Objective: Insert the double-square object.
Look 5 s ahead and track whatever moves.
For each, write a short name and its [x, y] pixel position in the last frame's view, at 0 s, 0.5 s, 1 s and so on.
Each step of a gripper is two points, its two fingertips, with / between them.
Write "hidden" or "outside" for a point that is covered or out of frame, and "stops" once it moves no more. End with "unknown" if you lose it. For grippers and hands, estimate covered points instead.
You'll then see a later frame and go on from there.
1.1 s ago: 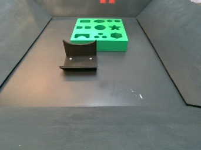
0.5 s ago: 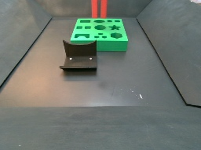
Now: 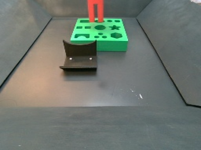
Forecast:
red double-square peg: [96, 4] [92, 8] [87, 9] [85, 9] [85, 9] [85, 9] [82, 9] [79, 9] [82, 9] [84, 11] [85, 13]

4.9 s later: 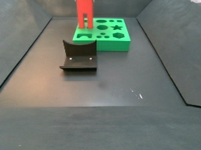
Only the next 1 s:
red double-square peg: [85, 12] [87, 15] [85, 20]
robot gripper: [76, 1]/[94, 2] [77, 5]/[95, 6] [76, 10]/[94, 11]

